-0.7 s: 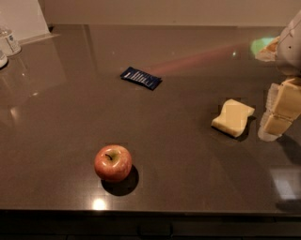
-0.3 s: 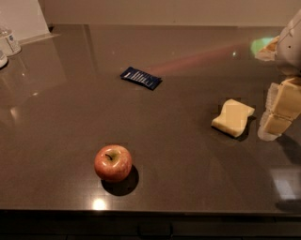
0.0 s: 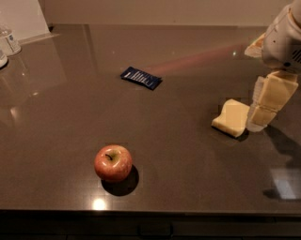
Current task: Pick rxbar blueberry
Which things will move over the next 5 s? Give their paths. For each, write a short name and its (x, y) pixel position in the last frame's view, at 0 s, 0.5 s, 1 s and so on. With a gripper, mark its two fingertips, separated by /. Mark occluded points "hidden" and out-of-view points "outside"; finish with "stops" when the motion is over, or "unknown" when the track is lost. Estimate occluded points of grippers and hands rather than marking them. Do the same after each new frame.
robot gripper: (253, 128)/(246, 53) (224, 114)/(226, 49) (201, 104)/(210, 47) (180, 97)/(195, 45) (159, 90)/(181, 44) (153, 89)/(175, 45) (147, 89)/(169, 46) (143, 87)/(164, 49) (140, 87)/(159, 52) (137, 86)/(155, 56) (137, 84)/(151, 63)

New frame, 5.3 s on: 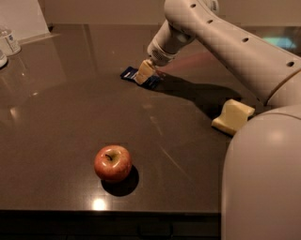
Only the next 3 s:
dark blue snack bar: (141, 78) (141, 74) (144, 71) (144, 66) (142, 57) (140, 79) (139, 82)
robot gripper: (138, 83)/(149, 67) (142, 78)/(146, 70) (145, 74)/(148, 68) (144, 62)/(147, 59) (139, 49)/(143, 47) (136, 37)/(139, 38) (135, 30)/(138, 32)

